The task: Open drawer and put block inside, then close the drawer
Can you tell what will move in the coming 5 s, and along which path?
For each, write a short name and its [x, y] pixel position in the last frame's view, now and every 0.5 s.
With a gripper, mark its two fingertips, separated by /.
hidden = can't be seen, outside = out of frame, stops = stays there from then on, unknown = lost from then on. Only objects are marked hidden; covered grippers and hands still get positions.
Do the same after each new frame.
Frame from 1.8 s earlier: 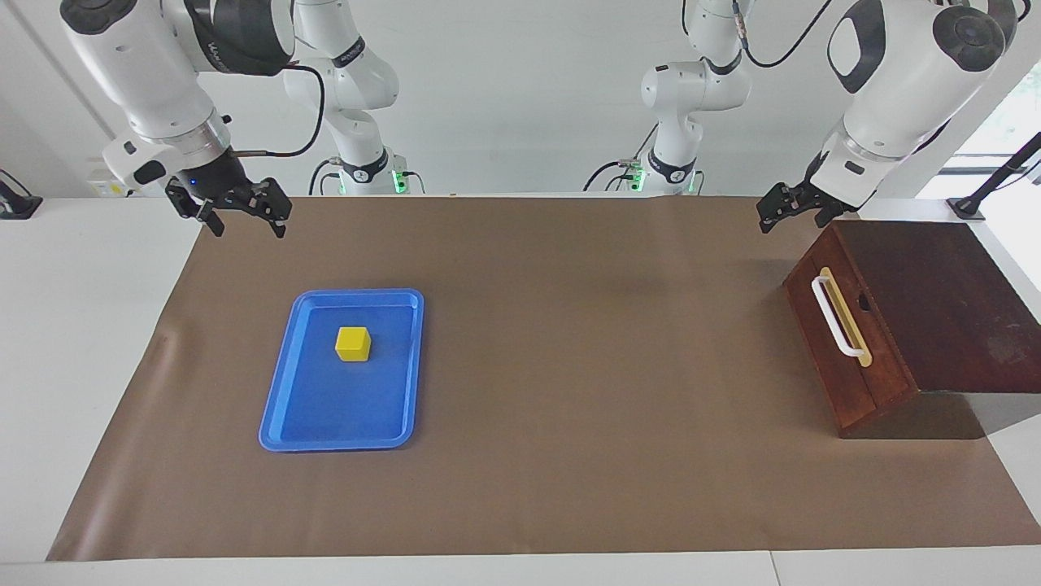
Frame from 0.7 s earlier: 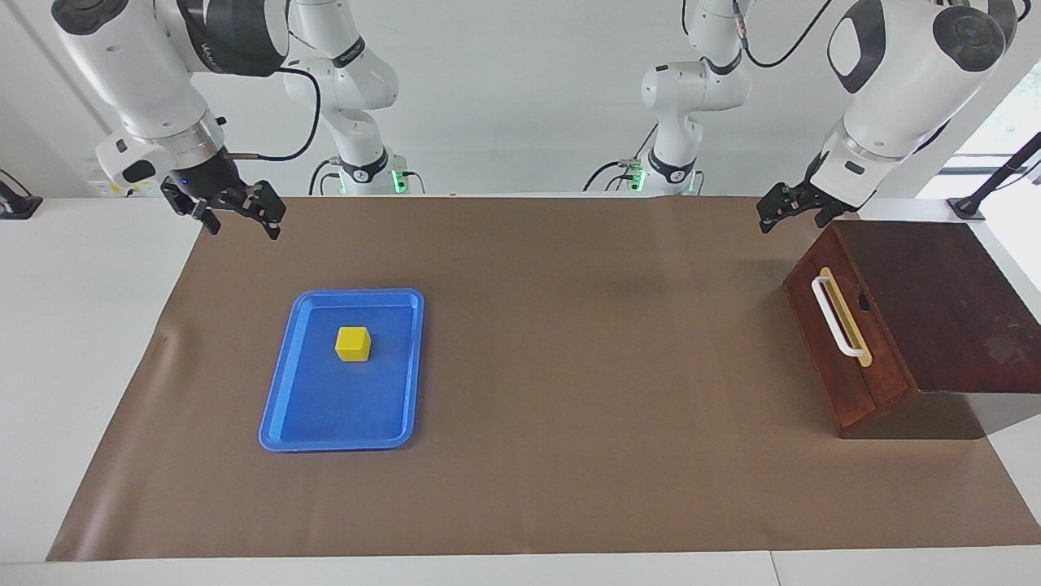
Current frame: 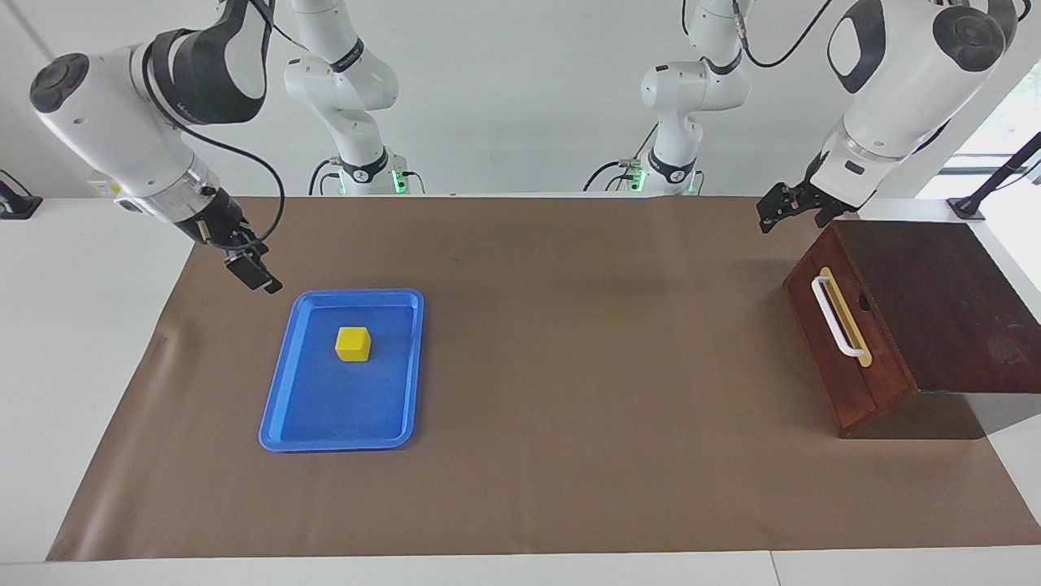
yellow block: [353, 343] [353, 343] [353, 343] [353, 343] [353, 343] [353, 343] [353, 343] [353, 343] [354, 342] [360, 341] [403, 339]
robot's left gripper: [767, 228]/[818, 223] [767, 228]/[818, 223] [767, 228]/[818, 223] [767, 228]/[818, 223] [767, 228]/[818, 223] [767, 228]/[818, 223] [767, 228]/[818, 223] [767, 228]/[818, 223] [767, 229]/[819, 223] [795, 266]/[850, 257] [794, 320]/[849, 308]
robot's right gripper: [264, 255]/[276, 290] [293, 293]/[287, 334] [321, 300]/[315, 342] [326, 308]/[318, 349] [336, 320]/[326, 361] [345, 323]/[336, 362] [349, 325]/[339, 363] [350, 326]/[341, 361] [354, 331]/[348, 357] [351, 335]/[347, 358] [343, 336]/[340, 362]

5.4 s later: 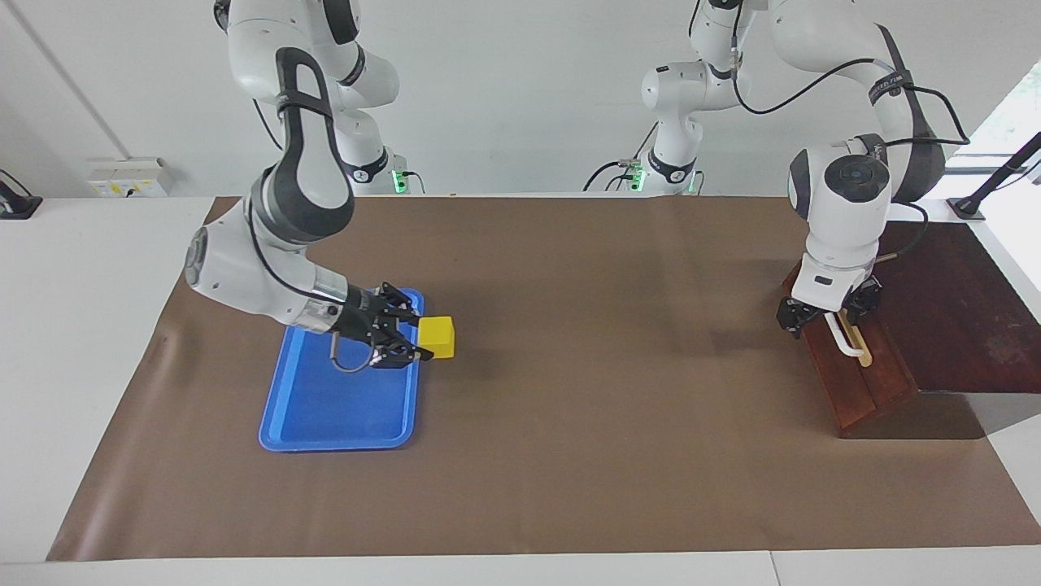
yellow block: [436, 337] [515, 325] [550, 319] [558, 321] [561, 321] [561, 322] stops
wooden drawer with white handle: [900, 324] [900, 324] [881, 324] [855, 324] [828, 324] stops
robot's left gripper: [799, 335]/[851, 323] [789, 339]/[839, 328] [769, 350]/[816, 336] [738, 352]/[785, 339] [710, 352]/[757, 339] [710, 353]/[757, 339] [709, 347]/[757, 331] [685, 340]/[720, 310] [660, 342]/[661, 298] [604, 328]/[596, 285] [590, 337]/[580, 295]
robot's right gripper: [440, 327]/[442, 354] [509, 316]/[512, 343] [540, 311]/[543, 337] stops

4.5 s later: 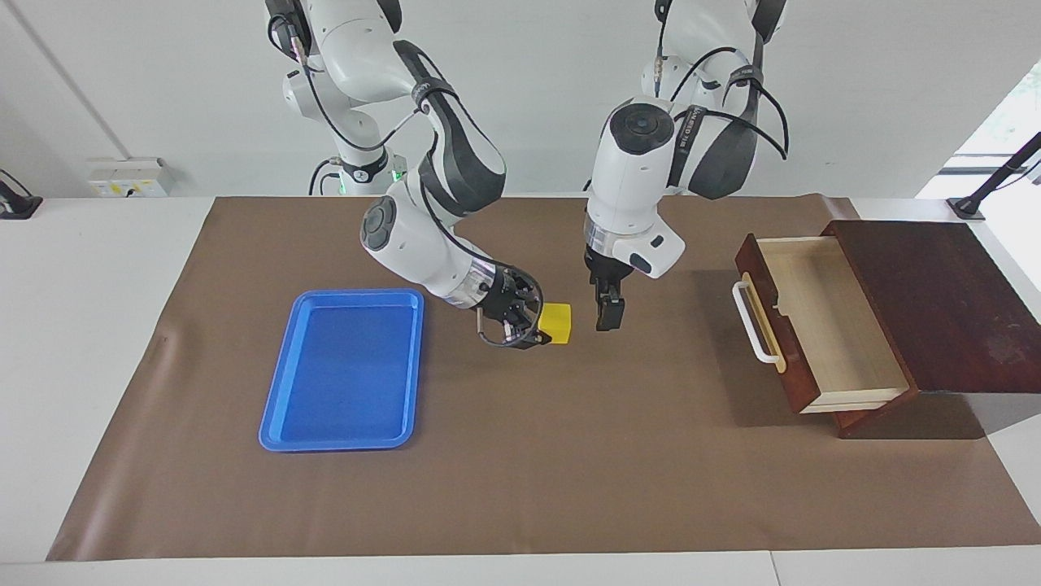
yellow block: [555, 322] [553, 324] [552, 325] [551, 326] [550, 326] [550, 326] [550, 326] [550, 326] [552, 326] [565, 325] [653, 313]
robot's left gripper: [604, 328]/[596, 285] [591, 337]/[580, 295] [582, 358]/[569, 316] [566, 355]/[556, 314] [566, 347]/[559, 320] [566, 346]/[560, 321] [566, 346]/[560, 321] [566, 346]/[560, 321] [570, 347]/[563, 322] [576, 346]/[570, 321] [651, 336]/[642, 309]
robot's right gripper: [545, 315]/[547, 340] [544, 315]/[547, 341] [542, 316]/[544, 342] [542, 316]/[544, 342] [541, 316]/[543, 342] [541, 316]/[543, 342] [541, 316]/[543, 342] [541, 316]/[543, 342] [540, 307]/[542, 345] [535, 304]/[536, 348] [489, 298]/[487, 344]

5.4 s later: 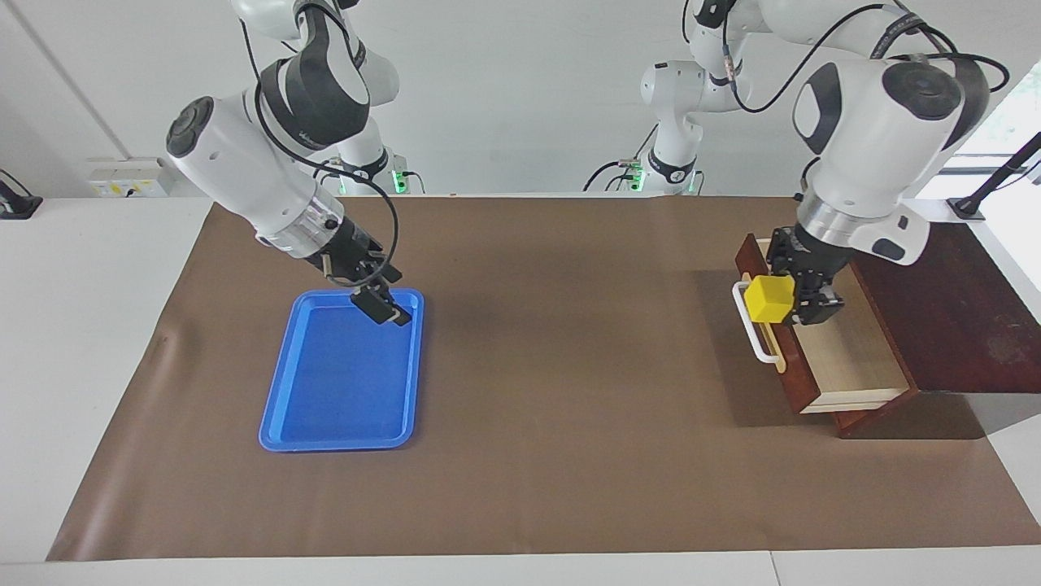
yellow block: [769, 298] [838, 304] [838, 304] [815, 314] [804, 315] [801, 314] [803, 315] [806, 316] [808, 315] hidden hidden
wooden drawer with white handle: [828, 324] [828, 324] [828, 324] [828, 324] [828, 324] [828, 324] [828, 324] [828, 324] [829, 324] [863, 325] [896, 325]
robot's left gripper: [784, 322]/[769, 294] [856, 327]/[840, 301] [853, 330]/[838, 306] [831, 335]/[815, 312] [823, 335]/[808, 312] [817, 335]/[803, 312] [841, 333]/[814, 294] [779, 325]/[762, 284] [775, 328]/[760, 287] [818, 329]/[796, 288] [867, 325]/[839, 286]
robot's right gripper: [401, 282]/[409, 322] [283, 245]/[315, 269] [226, 226]/[278, 239] [245, 210]/[300, 219] [256, 212]/[310, 218] stops

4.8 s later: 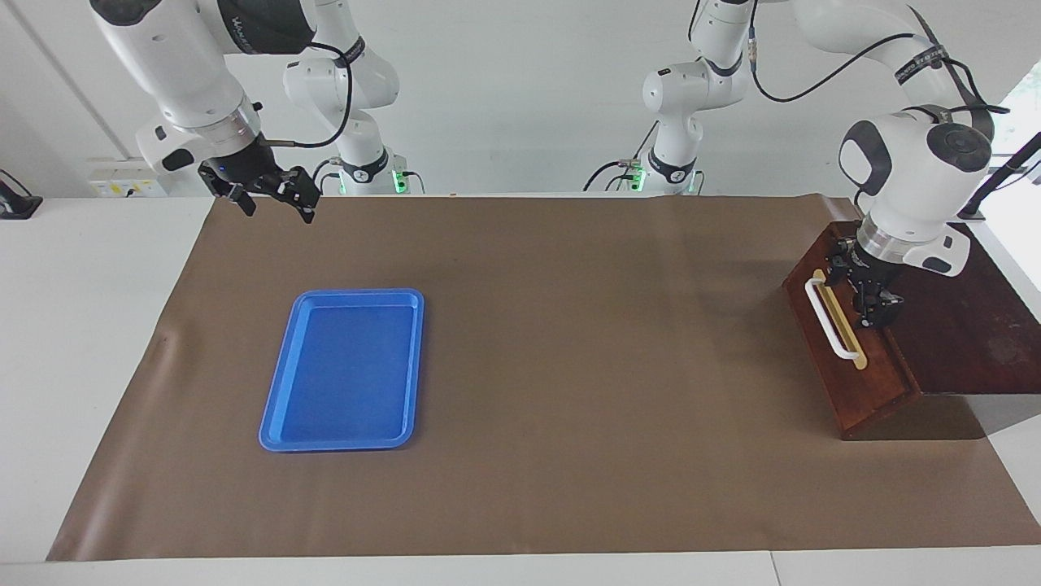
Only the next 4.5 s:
robot's left gripper: [859, 326]/[832, 287] [870, 324]/[844, 285] [875, 292]/[876, 252] [817, 249]/[857, 229] [796, 239]/[845, 229] stops

